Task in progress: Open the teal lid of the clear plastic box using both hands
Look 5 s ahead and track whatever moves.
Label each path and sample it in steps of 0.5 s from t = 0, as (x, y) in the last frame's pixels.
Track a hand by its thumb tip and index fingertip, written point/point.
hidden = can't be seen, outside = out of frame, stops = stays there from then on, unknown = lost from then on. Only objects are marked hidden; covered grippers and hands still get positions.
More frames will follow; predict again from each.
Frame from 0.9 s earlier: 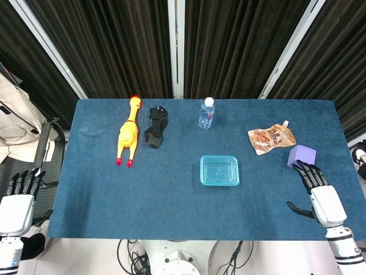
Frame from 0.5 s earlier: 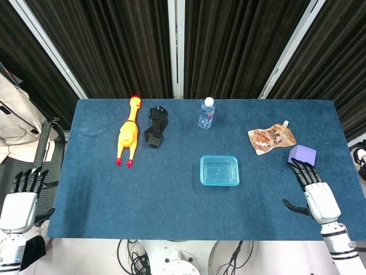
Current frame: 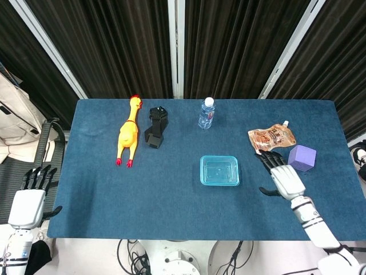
teal lid: (220, 170) (216, 171) (204, 173) (193, 175) (193, 175) (193, 175) (193, 175) (194, 175) stops
clear plastic box: (220, 171) (216, 172) (204, 173) (193, 175) (193, 175) (193, 175) (193, 175) (194, 176) stops
left robot hand: (62, 207)/(57, 168) (62, 206)/(56, 168) (62, 205)/(57, 168) (85, 199)/(90, 162) (133, 192)/(152, 161) (162, 189)/(186, 157) (176, 190)/(198, 159) (179, 189)/(199, 159) (182, 189)/(200, 158) stops
right robot hand: (260, 188)/(255, 154) (242, 179)/(230, 147) (224, 177)/(205, 147) (218, 181)/(200, 152) (242, 182)/(232, 150) (255, 183)/(249, 150) (259, 185)/(255, 151) (252, 188)/(246, 155) (227, 191)/(218, 162) (213, 193)/(205, 164) (207, 193)/(199, 164)

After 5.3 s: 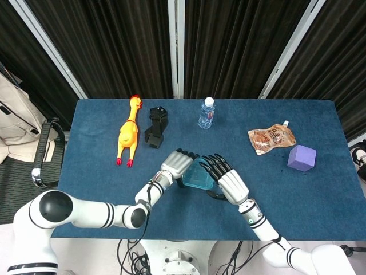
teal lid: (196, 173) (195, 172) (196, 171) (196, 171) (196, 170) (196, 171) (197, 171) (197, 171) (201, 167) (229, 148) (241, 147)
left robot hand: (183, 187)/(199, 156) (183, 186)/(198, 155) (183, 186)/(199, 155) (183, 186)/(198, 154) (182, 186)/(197, 154) (182, 187)/(198, 156) (183, 188)/(201, 157) (181, 185)/(198, 151) (169, 178)/(184, 142) (147, 171)/(155, 134) (124, 171)/(128, 132)
right robot hand: (206, 191)/(199, 163) (206, 189)/(200, 162) (208, 188)/(202, 160) (209, 186)/(203, 159) (209, 184)/(203, 161) (210, 182)/(205, 167) (213, 181)/(209, 174) (213, 180)/(209, 174) (219, 174)/(215, 167) (243, 155)/(240, 148) (255, 153)/(255, 136)

